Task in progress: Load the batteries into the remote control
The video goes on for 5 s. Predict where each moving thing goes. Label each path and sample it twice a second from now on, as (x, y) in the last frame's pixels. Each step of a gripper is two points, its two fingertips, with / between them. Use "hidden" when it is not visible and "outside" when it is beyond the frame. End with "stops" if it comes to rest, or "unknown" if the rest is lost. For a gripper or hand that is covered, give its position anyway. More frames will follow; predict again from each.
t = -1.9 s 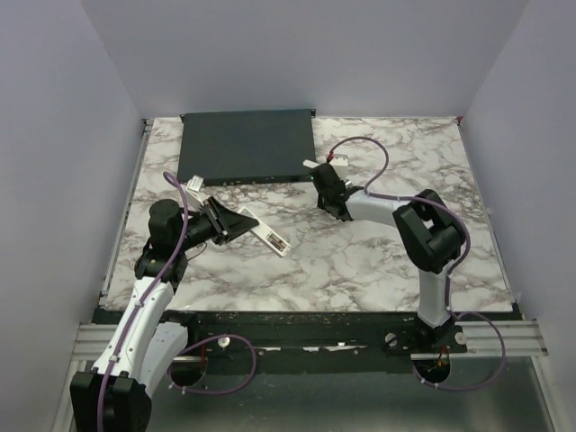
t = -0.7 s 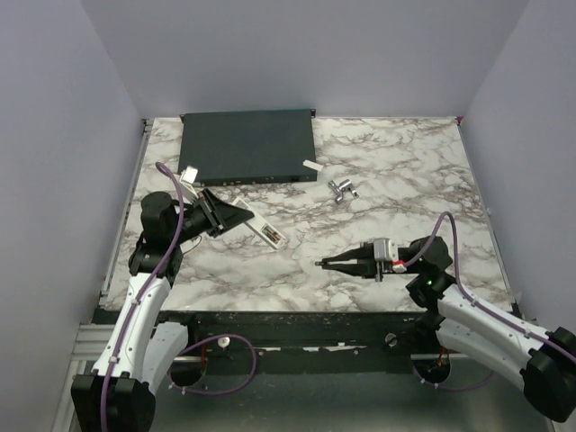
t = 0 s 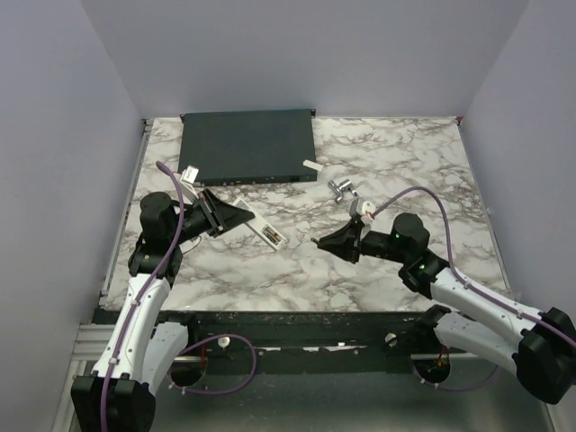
small dark battery: (315, 241) (311, 250) (306, 263) (307, 262) (307, 262) (307, 262) (307, 262) (307, 261) (305, 260) (303, 258) (300, 257)
robot's right gripper: (318, 243)/(319, 241) (313, 251)/(314, 250) (306, 262)/(308, 261) (306, 267)/(310, 260) (302, 257)/(312, 245) (310, 273)/(310, 273) (313, 271)/(313, 271) (312, 265)/(312, 265) (314, 259)/(314, 259) (310, 255)/(310, 255) (303, 252)/(303, 252)

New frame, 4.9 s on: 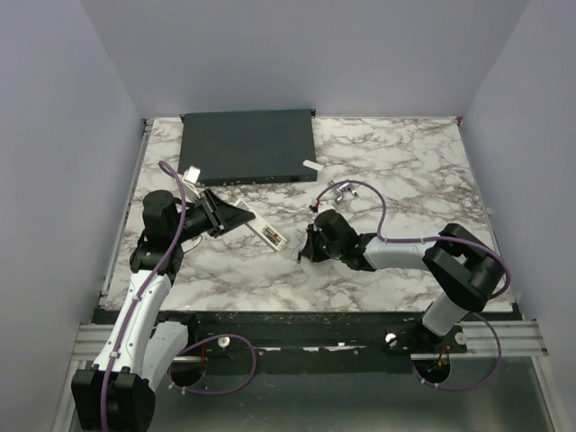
white remote control: (260, 224) (260, 223) (257, 222) (248, 219) (242, 218) (242, 218) (242, 219) (241, 220) (244, 222) (263, 230) (278, 236)
robot's left gripper: (251, 214)/(253, 213) (251, 214)/(253, 213) (249, 210)/(251, 209) (238, 208)/(240, 207) (232, 208)/(234, 207) (232, 209)/(234, 208) (232, 209)/(234, 208) (232, 211)/(233, 209) (231, 211)/(233, 210) (260, 218)/(261, 220) (275, 224)/(276, 227)
robot's right gripper: (304, 252)/(304, 252) (300, 251)/(301, 250) (299, 240)/(316, 236) (297, 244)/(314, 239) (292, 249)/(305, 244) (290, 253)/(299, 248) (289, 253)/(296, 249) (289, 253)/(295, 250) (301, 250)/(301, 249) (324, 215)/(324, 214) (347, 207)/(347, 207)

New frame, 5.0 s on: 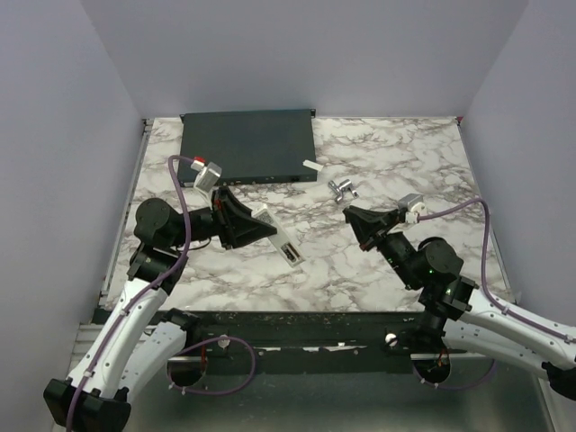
robot's right gripper: (347, 207)/(347, 207) (344, 208)/(344, 208) (307, 241)/(307, 241) (308, 252)/(315, 251) (306, 257)/(324, 254) (296, 266)/(313, 263) (286, 267)/(303, 263) (279, 260)/(296, 256) (272, 249)/(290, 238) (295, 261)/(307, 244) (307, 258)/(315, 247)

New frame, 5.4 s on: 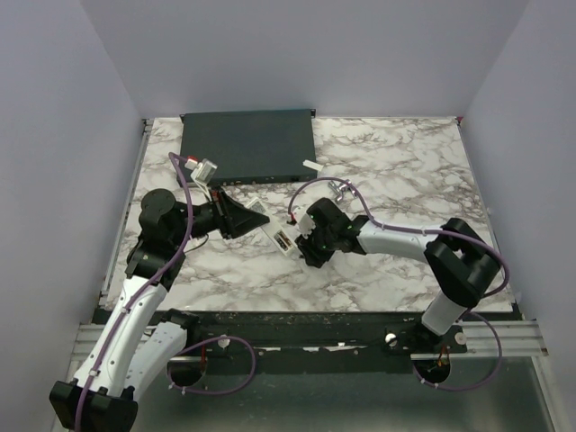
white remote control: (271, 227) (270, 225) (270, 225) (270, 225) (272, 227) (274, 229) (281, 228) stops
small dark battery: (304, 257) (304, 257) (304, 257) (303, 257) (316, 236) (324, 221) (309, 230) (300, 234) stops
robot's left gripper: (266, 215)/(268, 216) (265, 213)/(267, 214) (266, 212)/(267, 214) (265, 213)/(266, 214) (264, 210)/(266, 210) (266, 220)/(267, 219) (273, 218)/(274, 217) (276, 220)/(277, 218) stops
robot's right gripper: (307, 263)/(313, 254) (307, 261)/(312, 253) (307, 260)/(311, 255) (307, 261)/(308, 260) (313, 245)/(314, 244) (327, 224)/(329, 223) (314, 234)/(315, 232) (307, 243)/(308, 241) (306, 241)/(307, 239) (306, 241)/(307, 240) (307, 247)/(308, 245)

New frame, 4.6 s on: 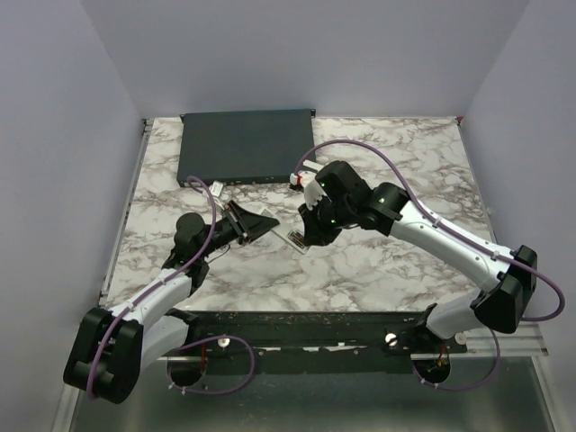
white remote control: (284, 230) (284, 230) (284, 232) (284, 232) (284, 232) (284, 232) (284, 232) (285, 233) (288, 238) (289, 243) (289, 249)
small dark battery: (298, 236) (297, 237) (296, 237) (296, 238) (296, 239) (296, 239) (296, 239) (297, 240) (299, 248) (299, 255) (299, 262)
robot's left gripper: (277, 221)/(277, 220) (277, 222)/(277, 220) (277, 222)/(277, 221) (277, 223)/(277, 222) (277, 223)/(277, 222) (277, 223)/(277, 222) (277, 223)/(277, 222) (277, 223)/(278, 221) (282, 227)/(282, 225) (284, 237)/(285, 235) (284, 237)/(285, 236)
robot's right gripper: (306, 242)/(307, 240) (307, 247)/(308, 246) (305, 247)/(307, 246) (305, 247)/(306, 246) (303, 245)/(304, 244) (299, 247)/(305, 241) (298, 245)/(305, 239) (297, 239)/(305, 231) (304, 240)/(310, 226) (309, 271)/(308, 249) (306, 283)/(301, 265)

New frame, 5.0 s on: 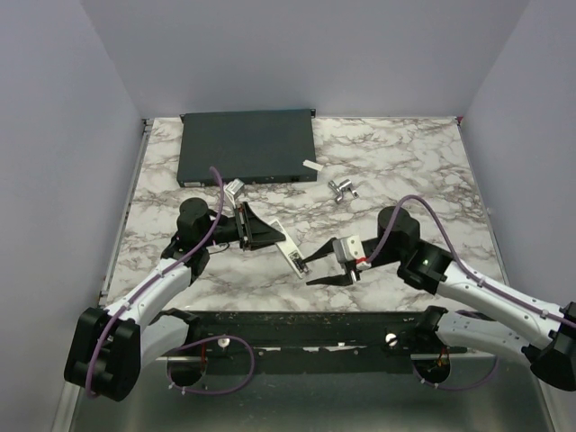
robot's right gripper: (306, 283)/(301, 264) (305, 285)/(300, 272) (309, 276)/(303, 262) (310, 280)/(302, 268) (308, 278)/(301, 267) (306, 278)/(300, 268) (305, 277)/(300, 268) (305, 277)/(299, 268) (303, 275)/(298, 267) stops

